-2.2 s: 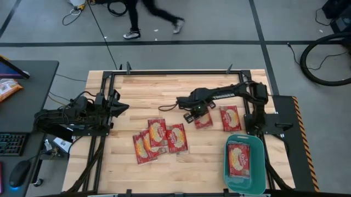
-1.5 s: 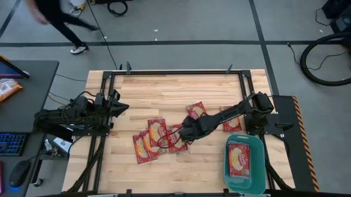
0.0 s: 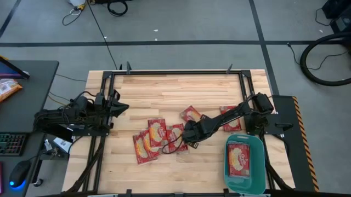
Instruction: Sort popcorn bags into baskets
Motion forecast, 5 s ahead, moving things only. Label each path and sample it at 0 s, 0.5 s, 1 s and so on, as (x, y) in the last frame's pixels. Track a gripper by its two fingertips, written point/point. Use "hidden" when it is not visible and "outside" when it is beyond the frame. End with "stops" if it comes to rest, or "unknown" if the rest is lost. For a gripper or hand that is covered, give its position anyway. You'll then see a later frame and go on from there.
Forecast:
red popcorn bag: (195, 118) (201, 132) (203, 155) (202, 171) (202, 171) (202, 171) (203, 172) (204, 170) (200, 155) (196, 141) (200, 138)
robot's right gripper: (196, 130)/(196, 130) (199, 131)/(199, 130) (207, 144)/(207, 144) (198, 159)/(198, 158) (189, 161)/(191, 158) (188, 159)/(191, 153) (192, 160)/(194, 156) (194, 152)/(194, 152) (192, 141)/(192, 141) (192, 132)/(192, 132) (197, 130)/(197, 130)

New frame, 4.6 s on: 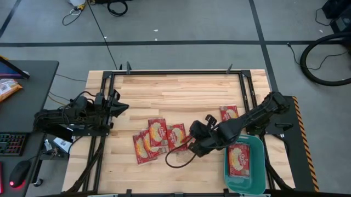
red popcorn bag: (195, 138) (201, 138) (212, 144) (222, 155) (235, 165) (232, 164) (222, 159) stops
teal plastic basket: (245, 164) (245, 164) (245, 164) (245, 164) (245, 164) (241, 164) (227, 160) (226, 159) stops
red popcorn bag: (239, 160) (239, 160) (239, 160) (239, 160) (239, 160) (236, 159) (224, 156) stops
robot's left gripper: (128, 105)/(128, 107) (128, 105)/(128, 107) (128, 106)/(128, 107) (128, 105)/(128, 107) (128, 105)/(128, 107) (128, 106)/(128, 107) (128, 105)/(128, 107) (128, 105)/(128, 107) (128, 106)/(128, 107) (127, 105)/(127, 106) (129, 113)/(129, 114)
robot's right gripper: (192, 131)/(192, 131) (200, 131)/(200, 131) (213, 137)/(213, 137) (229, 150)/(230, 150) (251, 164)/(251, 164) (244, 167)/(245, 167) (233, 162)/(234, 161) (233, 155)/(237, 153) (227, 150)/(231, 149) (218, 145)/(222, 143) (199, 140)/(202, 138)

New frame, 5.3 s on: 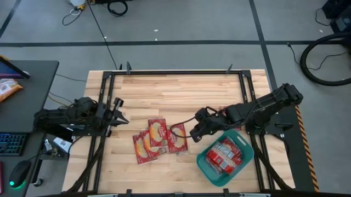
robot's right gripper: (192, 130)/(194, 128) (187, 121)/(189, 118) (171, 127)/(171, 123) (166, 130)/(167, 123) (170, 128)/(171, 123) (162, 127)/(163, 122) (169, 132)/(170, 125) (177, 138)/(177, 131) (181, 135)/(181, 133) (181, 133)/(181, 133) (180, 127)/(180, 127)

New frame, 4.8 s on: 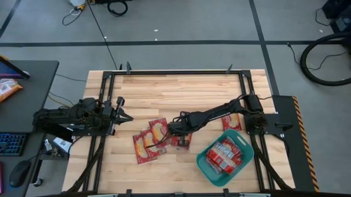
red popcorn bag: (182, 135) (181, 131) (182, 133) (183, 133) (183, 131) (183, 129) (185, 130) (194, 141) (203, 150) (209, 156) (215, 162)
robot's right gripper: (180, 130)/(180, 130) (180, 126)/(180, 126) (180, 127)/(180, 126) (181, 131)/(183, 126) (184, 133)/(186, 126) (185, 130)/(185, 128) (184, 125)/(184, 125) (184, 125)/(184, 125) (203, 148)/(203, 148) (219, 161)/(219, 161) (214, 160)/(217, 157)

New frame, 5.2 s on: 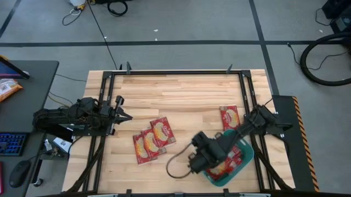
red popcorn bag: (162, 132) (162, 132) (162, 132) (162, 132) (162, 132) (162, 132) (162, 132) (163, 132) (166, 132) (167, 129) (168, 126)
robot's left gripper: (132, 118)/(132, 119) (131, 117)/(131, 118) (140, 110)/(140, 111) (145, 111)/(145, 112) (144, 117)/(144, 118) (149, 118)/(149, 119) (146, 117)/(149, 122) (151, 121)/(154, 125) (154, 125)/(155, 126) (158, 124)/(158, 124) (160, 120)/(160, 120)
robot's right gripper: (202, 149)/(206, 146) (176, 128)/(179, 125) (169, 118)/(170, 114) (165, 124)/(166, 120) (163, 137)/(164, 133) (166, 131)/(167, 127) (167, 120)/(168, 117) (165, 123)/(165, 120) (164, 120)/(164, 117) (165, 119)/(164, 115) (165, 115)/(165, 111)

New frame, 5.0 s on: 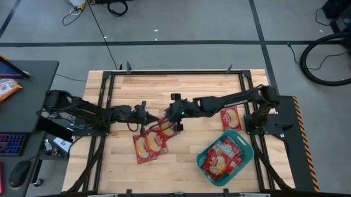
red popcorn bag: (221, 161) (221, 161) (221, 161) (221, 161) (221, 161) (222, 162) (229, 168) (233, 172) (233, 172) (233, 172) hidden
red popcorn bag: (217, 164) (217, 164) (217, 164) (217, 164) (217, 164) (217, 165) (223, 171) (227, 175) stops
red popcorn bag: (168, 126) (166, 119) (165, 117) (167, 117) (180, 124) (201, 134) (219, 142) (225, 150) (226, 160) (225, 167) (224, 169)
teal plastic basket: (225, 158) (225, 158) (225, 158) (225, 158) (225, 158) (226, 159) (233, 165) (236, 169) stops
red popcorn bag: (224, 155) (224, 155) (224, 155) (224, 155) (224, 155) (225, 156) (232, 162) (236, 166) stops
robot's left gripper: (160, 120)/(160, 120) (160, 119)/(160, 120) (160, 119)/(160, 119) (158, 111)/(158, 115) (154, 108)/(154, 113) (139, 105)/(139, 110) (133, 116)/(132, 121) (134, 113)/(133, 118) stops
robot's right gripper: (165, 115)/(165, 111) (167, 117)/(166, 107) (169, 117)/(168, 110) (172, 115)/(172, 114) (186, 120)/(186, 118) (203, 134)/(203, 133) (230, 146)/(230, 145) (230, 152)/(230, 151) (231, 171)/(231, 170) (250, 168)/(252, 165) (247, 166)/(250, 163)

